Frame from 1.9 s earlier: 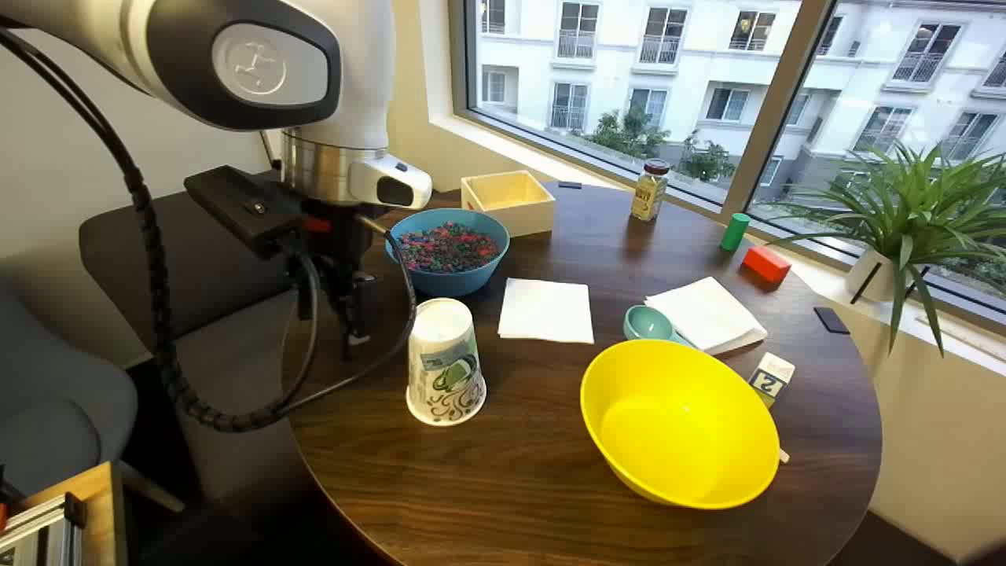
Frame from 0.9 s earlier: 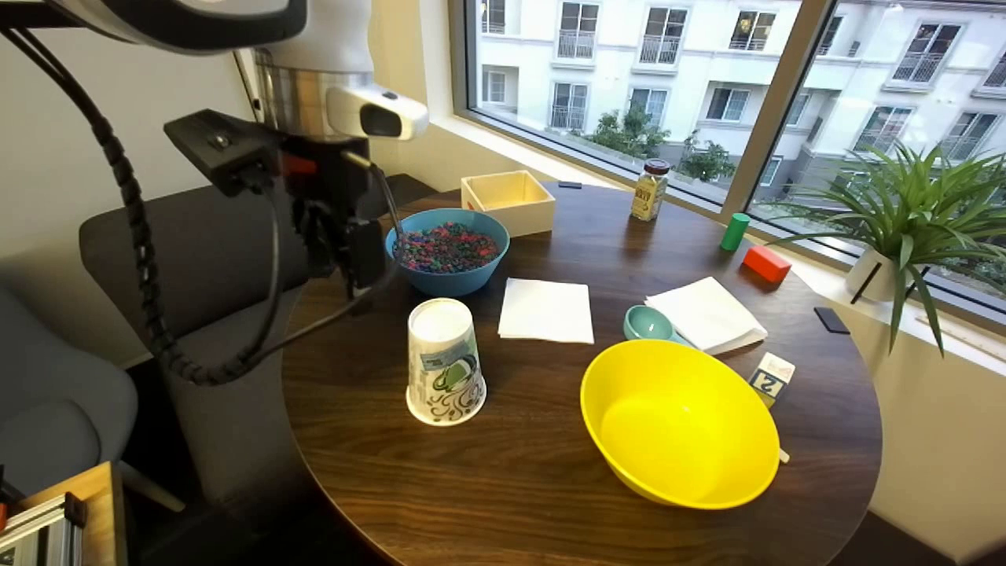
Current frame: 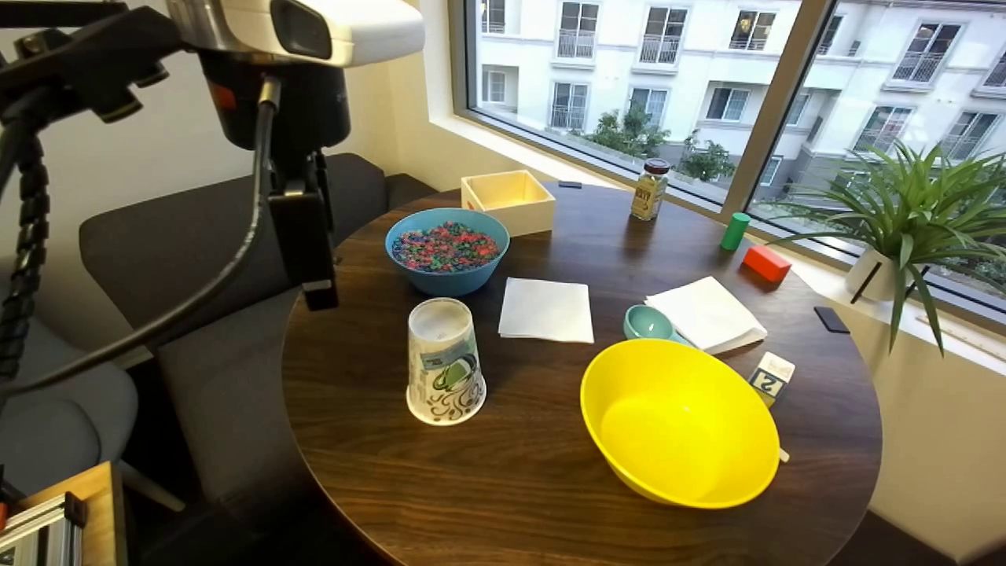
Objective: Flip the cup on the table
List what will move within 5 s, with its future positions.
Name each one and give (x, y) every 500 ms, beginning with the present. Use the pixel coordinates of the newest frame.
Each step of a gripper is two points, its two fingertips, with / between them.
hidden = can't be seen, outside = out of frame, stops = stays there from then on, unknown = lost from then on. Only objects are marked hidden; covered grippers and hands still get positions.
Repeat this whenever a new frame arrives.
gripper: (328, 307)/(322, 247) (344, 333)/(356, 252) (371, 371)/(407, 280) (413, 377)/(452, 293) (427, 368)/(467, 290) (438, 369)/(477, 296) (429, 351)/(471, 281) (424, 358)/(466, 288) (431, 364)/(471, 296) (438, 359)/(469, 307) (446, 345)/(468, 308)

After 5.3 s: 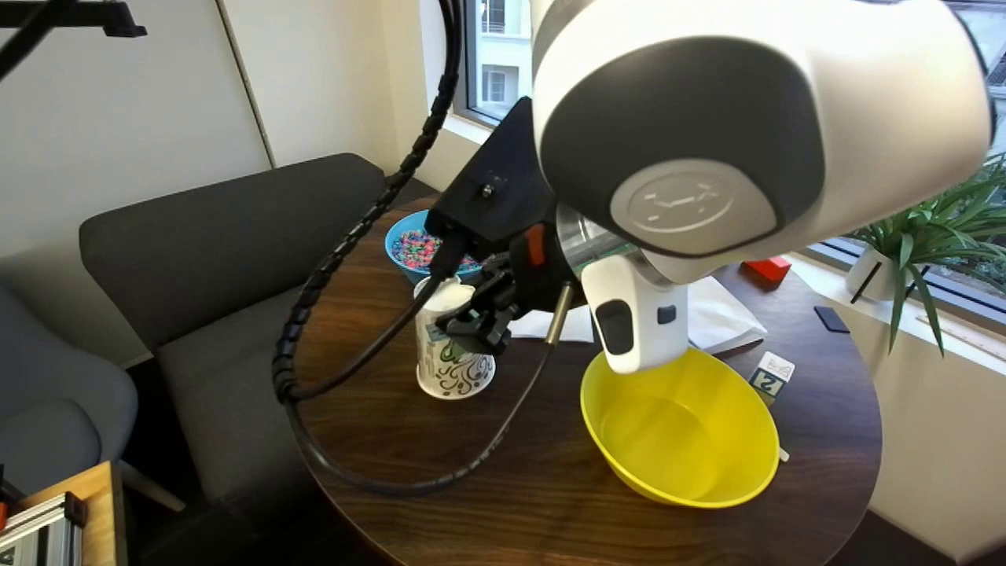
patterned white paper cup: (453, 340) (439, 345) (447, 352) (455, 358) (464, 365) (454, 400) (421, 432) (418, 431) (437, 411) (456, 391) (456, 394)
gripper: (444, 332)/(464, 296) (423, 321)/(441, 290) (457, 328)/(468, 303) (471, 331)/(482, 308) (452, 332)/(471, 297) (452, 332)/(477, 289) (456, 337)/(480, 289) (449, 341)/(463, 279) (440, 387)/(440, 306) (467, 435)/(449, 339) (492, 424)/(462, 332)

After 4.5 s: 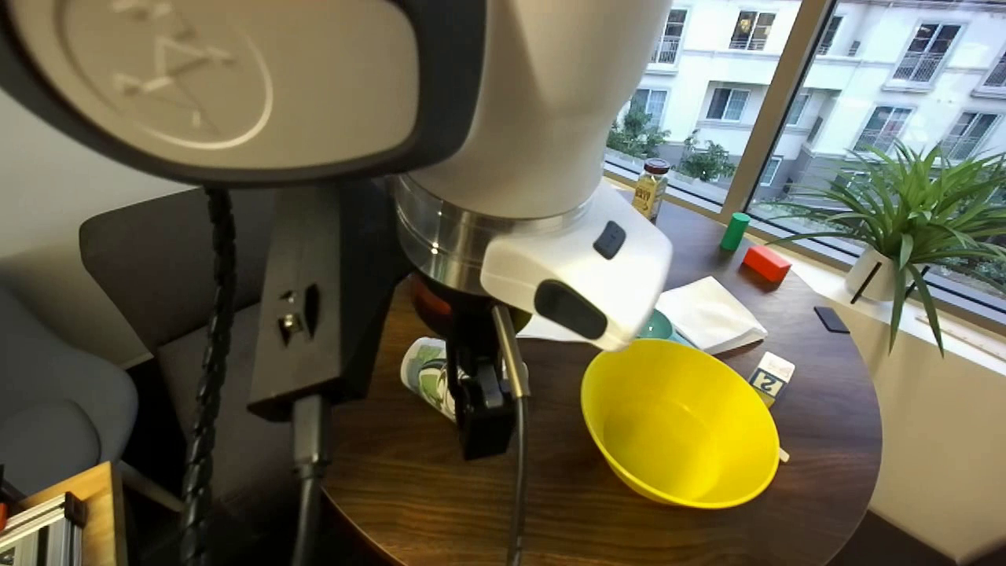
patterned white paper cup: (457, 390) (455, 394) (453, 398) (457, 382) (465, 353) (457, 339) (442, 335) (436, 334) (443, 342) (450, 350) (456, 355)
gripper: (468, 436)/(450, 340) (492, 423)/(462, 331) (490, 414)/(459, 330) (482, 395)/(462, 345) (475, 335)/(472, 328) (462, 310)/(460, 307) (435, 293)/(434, 290) (441, 295)/(440, 294) (457, 301)/(456, 299) (459, 312)/(454, 297) (459, 294)/(449, 259)

